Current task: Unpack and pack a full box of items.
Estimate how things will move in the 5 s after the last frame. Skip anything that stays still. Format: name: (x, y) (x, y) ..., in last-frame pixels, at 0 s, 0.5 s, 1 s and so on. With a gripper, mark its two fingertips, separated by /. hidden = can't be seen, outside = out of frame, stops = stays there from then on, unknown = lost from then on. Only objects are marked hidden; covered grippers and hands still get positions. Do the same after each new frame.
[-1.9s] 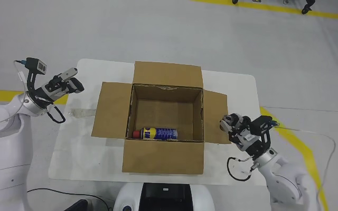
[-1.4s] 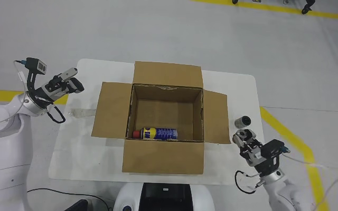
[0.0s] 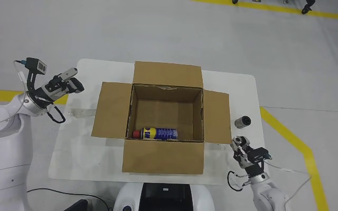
small silver metal socket: (237, 141) (238, 139) (239, 136) (238, 135) (238, 140) (238, 142) (238, 141) (240, 137) stops
right gripper: (232, 141)/(242, 138) (233, 138)/(244, 135) (234, 135)/(245, 132) (233, 134)/(244, 131) (230, 139)/(250, 133) (227, 144)/(250, 136) (229, 139)/(250, 132) (229, 130)/(251, 126) (233, 135)/(259, 130) (226, 134)/(254, 125) (220, 133)/(248, 120)

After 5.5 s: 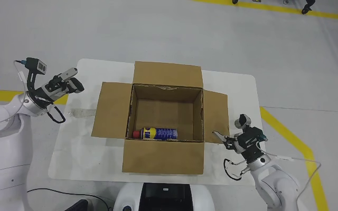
WD-40 spray can with red cap: (155, 134) (155, 134) (155, 134) (155, 134) (155, 134) (155, 134) (155, 134) (155, 134) (158, 133) (163, 127) (165, 122)
right gripper: (213, 132)/(242, 115) (192, 131)/(214, 107) (170, 131)/(186, 99) (156, 129)/(171, 100) (156, 129)/(171, 100) (151, 132)/(163, 104) (145, 136)/(152, 112) (150, 138)/(153, 119) (153, 138)/(156, 124) (155, 132)/(160, 118) (154, 126)/(161, 112)

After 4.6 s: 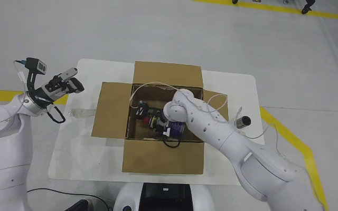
WD-40 spray can with red cap: (164, 125) (165, 121) (162, 114) (158, 108) (155, 101) (171, 101) (182, 103) (183, 104) (183, 104) (203, 105) (226, 113)
right gripper: (156, 131)/(161, 117) (153, 124)/(161, 110) (149, 119)/(158, 103) (148, 114)/(158, 96) (147, 110)/(158, 88) (161, 110)/(176, 88) (170, 112)/(187, 90) (172, 112)/(189, 90) (172, 112)/(189, 90) (192, 112)/(211, 92) (217, 118)/(236, 101)

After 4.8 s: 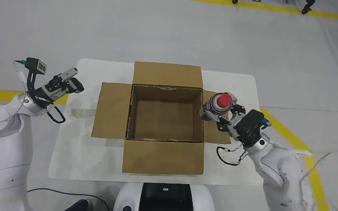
WD-40 spray can with red cap: (217, 106) (240, 123) (243, 124) (251, 123) (253, 135) (255, 145) (251, 146) (245, 148) (237, 150) (234, 149) (236, 148)
right gripper: (206, 112)/(227, 93) (232, 127)/(251, 113) (234, 127)/(254, 114) (243, 126)/(264, 113) (246, 138)/(265, 127) (248, 148)/(267, 137) (244, 149)/(264, 138) (238, 152)/(258, 139) (232, 155)/(249, 141) (229, 153)/(246, 140) (229, 152)/(249, 138)

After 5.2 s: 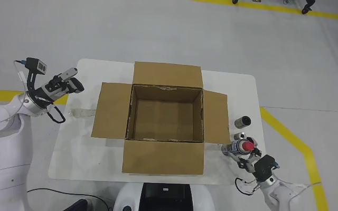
WD-40 spray can with red cap: (237, 148) (237, 148) (237, 148) (237, 148) (237, 147) (243, 142) (251, 133) (233, 123) (205, 112) (199, 111) (185, 112)
right gripper: (229, 154)/(251, 138) (236, 161)/(258, 146) (231, 159)/(254, 142) (228, 155)/(248, 139) (228, 152)/(246, 138) (234, 147)/(251, 135) (240, 139)/(258, 127) (223, 130)/(243, 116) (196, 121)/(214, 105) (189, 119)/(207, 102) (177, 122)/(191, 103)

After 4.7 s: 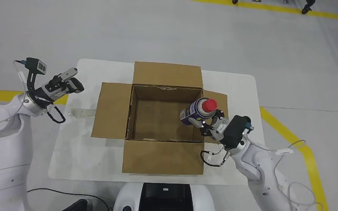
WD-40 spray can with red cap: (198, 111) (176, 113) (164, 116) (166, 120) (167, 128) (161, 132) stops
right gripper: (189, 119)/(207, 102) (169, 124)/(181, 103) (157, 127)/(165, 105) (157, 128)/(164, 111) (158, 134)/(163, 119) (156, 139)/(160, 123) (167, 133)/(176, 112) (177, 127)/(192, 100) (195, 128)/(215, 102) (217, 133)/(241, 112) (226, 136)/(252, 116)

